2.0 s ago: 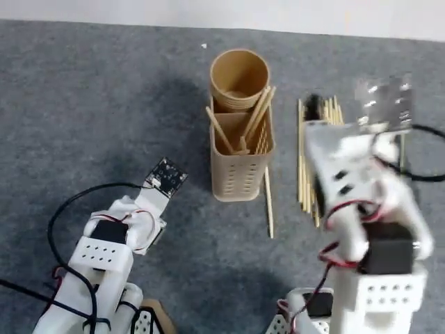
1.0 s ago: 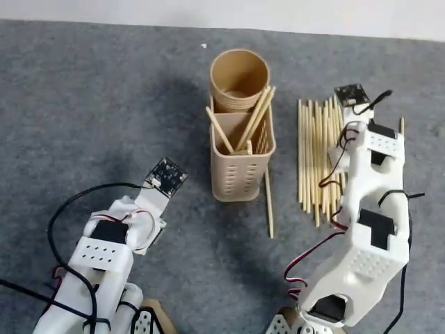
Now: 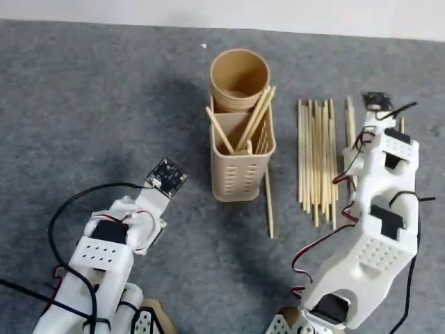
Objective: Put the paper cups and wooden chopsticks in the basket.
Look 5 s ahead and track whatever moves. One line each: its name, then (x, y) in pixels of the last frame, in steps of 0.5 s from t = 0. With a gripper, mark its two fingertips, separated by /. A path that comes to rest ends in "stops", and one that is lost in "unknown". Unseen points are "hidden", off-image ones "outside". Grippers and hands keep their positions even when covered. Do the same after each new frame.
wooden chopstick: (355, 150) (313, 120) (271, 90) (238, 71) (231, 129) (226, 136) stops
wooden chopstick: (353, 156) (310, 126) (267, 95) (232, 79) (242, 132) (225, 137) stops
wooden chopstick: (352, 146) (304, 178) (257, 210) (219, 235) (219, 235) (216, 234) (216, 234) (216, 234) (213, 222) (200, 161) (213, 110)
right gripper: (350, 157)/(357, 158) (307, 138)/(316, 137) (264, 118)/(274, 117) (229, 106)/(241, 103) (250, 118)/(307, 106) (207, 184)/(240, 164) (215, 218)/(237, 198) (221, 244)/(232, 228) (217, 227)/(221, 222) (207, 170)/(212, 165) (216, 124)/(224, 121)

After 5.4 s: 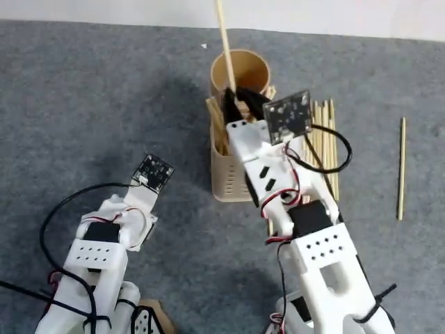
wooden chopstick: (230, 72) (254, 111) (257, 143) stops
wooden chopstick: (334, 150) (334, 150) (334, 150) (336, 149) (338, 149) (338, 149) (340, 149) (342, 150) (341, 147) (348, 97) (332, 81)
wooden chopstick: (326, 152) (326, 152) (326, 152) (326, 152) (326, 152) (328, 152) (333, 152) stops
right gripper: (228, 88)/(237, 88) (272, 89)/(300, 84) (325, 121)/(360, 120) (344, 148)/(372, 151) (335, 158)/(358, 161) (322, 153)/(342, 156) (334, 151)/(353, 154) (336, 159)/(352, 161) (337, 156)/(346, 157) (343, 110)/(350, 111) (331, 83)/(347, 83)

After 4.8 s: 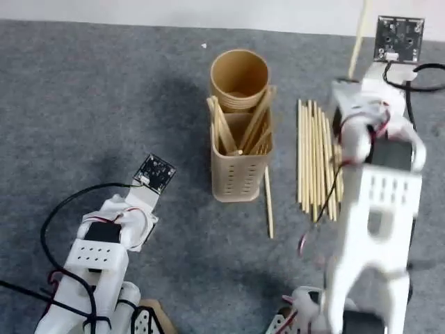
wooden chopstick: (354, 64) (307, 101) (260, 138) (258, 154) (258, 157) stops
wooden chopstick: (341, 173) (341, 173) (341, 173) (341, 173) (341, 173) (341, 173) (342, 175) (342, 176) (337, 95) (296, 54) (257, 82)
right gripper: (346, 81)/(353, 82) (314, 85)/(339, 85) (282, 89)/(325, 87) (323, 134)/(353, 135) (334, 161)/(356, 164) (337, 168)/(356, 170) (338, 172)/(351, 174) (338, 174)/(345, 175) (329, 110)/(337, 110) (289, 60)/(299, 60) (254, 72)/(274, 69)

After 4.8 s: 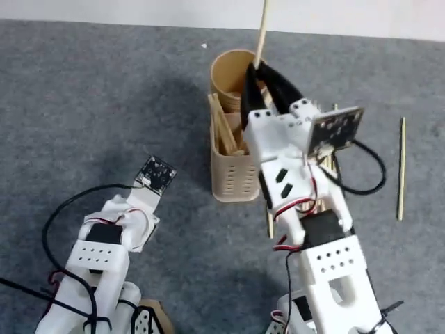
wooden chopstick: (257, 64) (259, 118) (257, 140) stops
wooden chopstick: (334, 154) (334, 154) (334, 154) (334, 154) (336, 154) (336, 155) (348, 93) (316, 63) (263, 71) (260, 94) (258, 117)
wooden chopstick: (330, 166) (330, 166) (330, 166) (330, 166) (332, 167) (332, 168) (345, 101) (313, 69) (260, 75) (258, 93) (256, 111)
right gripper: (251, 63)/(261, 62) (259, 88)/(300, 82) (324, 127)/(358, 128) (328, 157)/(353, 159) (328, 170)/(347, 172) (329, 170)/(340, 172) (340, 103)/(350, 105) (306, 79)/(317, 80) (260, 96)/(271, 96) (285, 121)/(298, 122) (310, 147)/(326, 149)

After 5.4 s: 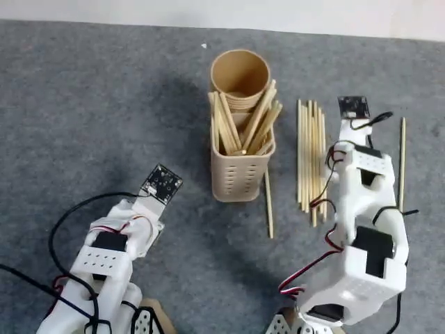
wooden chopstick: (324, 166) (324, 166) (326, 167) (315, 123) (296, 47) (252, 85) (253, 108) (253, 122) stops
wooden chopstick: (321, 159) (321, 159) (320, 160) (319, 160) (318, 160) (318, 160) (318, 160) (319, 160) (324, 160) (321, 120) (278, 64)
wooden chopstick: (318, 152) (318, 152) (316, 152) (316, 152) (316, 152) (316, 152) (316, 152) (317, 152) (319, 152) (318, 112) (276, 60)
right gripper: (330, 167)/(348, 170) (326, 165)/(342, 167) (324, 166)/(335, 167) (311, 122)/(320, 123) (289, 48)/(300, 48) (248, 86)/(268, 81) (296, 119)/(316, 119) (320, 150)/(341, 152) (317, 166)/(331, 168) (314, 122)/(324, 124) (269, 69)/(283, 69)

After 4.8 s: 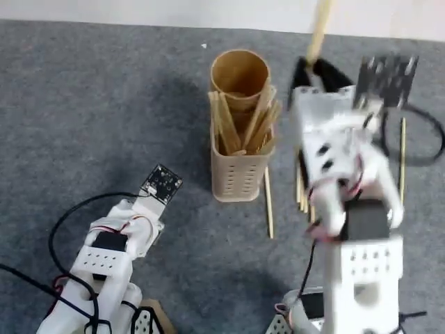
wooden chopstick: (313, 59) (247, 83) (259, 139) (260, 149) stops
wooden chopstick: (311, 54) (239, 78) (231, 130) stops
wooden chopstick: (313, 170) (313, 170) (313, 170) (313, 170) (313, 170) (312, 170) (311, 170) (313, 170) (315, 166) (294, 145) (274, 124)
wooden chopstick: (309, 152) (309, 152) (309, 152) (309, 152) (309, 152) (308, 152) (308, 152) (309, 152) (311, 148) (292, 128) (273, 109)
right gripper: (303, 58)/(317, 59) (238, 84)/(255, 81) (269, 92)/(304, 84) (327, 105)/(361, 107) (317, 152)/(339, 154) (308, 157)/(328, 159) (305, 158)/(320, 160) (306, 158)/(316, 159) (307, 152)/(317, 152) (285, 131)/(299, 129) (263, 111)/(281, 105)

